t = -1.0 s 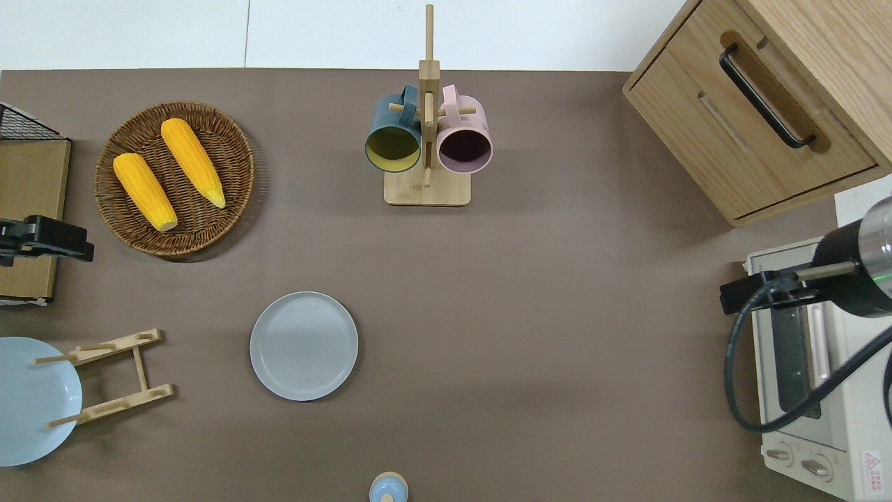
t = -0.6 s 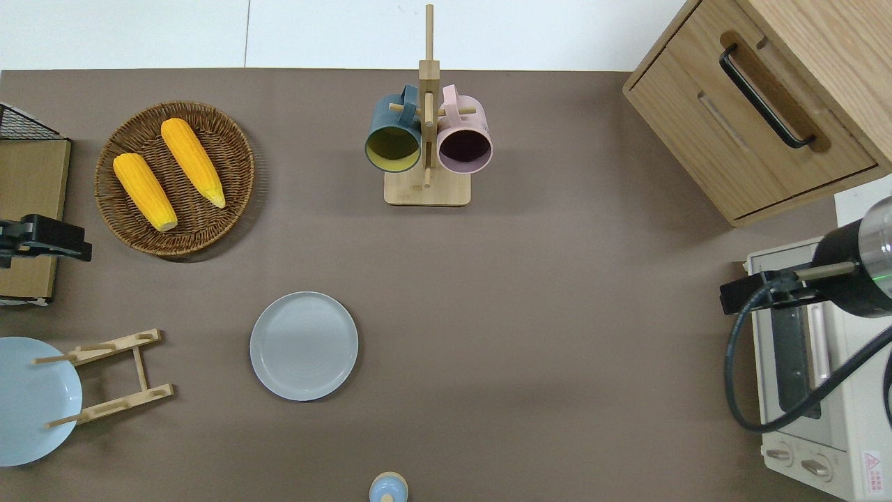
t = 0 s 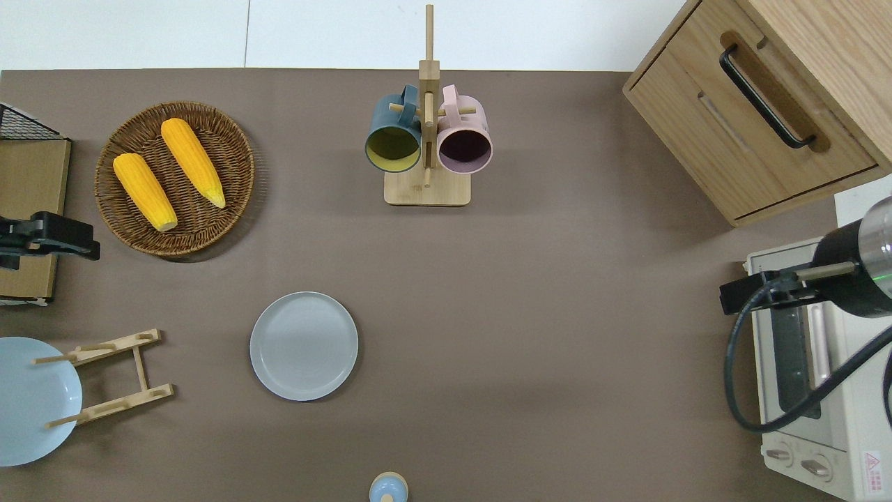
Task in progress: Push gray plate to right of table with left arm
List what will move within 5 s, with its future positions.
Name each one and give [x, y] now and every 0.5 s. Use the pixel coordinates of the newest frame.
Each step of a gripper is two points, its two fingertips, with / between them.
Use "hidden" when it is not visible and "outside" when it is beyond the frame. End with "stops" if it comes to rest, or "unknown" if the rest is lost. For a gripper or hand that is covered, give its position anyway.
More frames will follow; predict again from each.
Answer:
gray plate: [304, 346] [304, 346] [304, 346] [304, 346] [304, 346] [303, 344] [298, 337] [305, 336] [345, 328] [406, 327] [438, 331]
left gripper: [100, 245]/[99, 255] [148, 274]/[146, 282] [211, 297]/[209, 305] [259, 317]/[258, 325] [277, 330]/[276, 337] [273, 336]/[273, 343] [272, 335]/[272, 342] [279, 334]/[280, 341] [323, 331]/[324, 338] [390, 332]/[391, 339] [421, 335]/[424, 341]

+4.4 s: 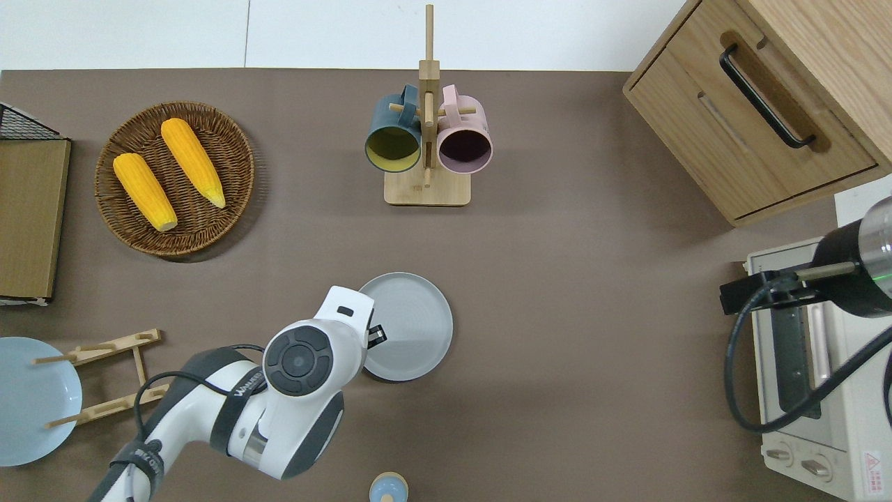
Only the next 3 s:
gray plate: [400, 326] [431, 331] [463, 335] [492, 339] stops
left gripper: [383, 332]/[385, 339] [415, 334]/[417, 340] [447, 337]/[450, 342] [472, 338]/[475, 342] [393, 318]/[394, 325] [315, 299]/[312, 308] [247, 282]/[241, 293]

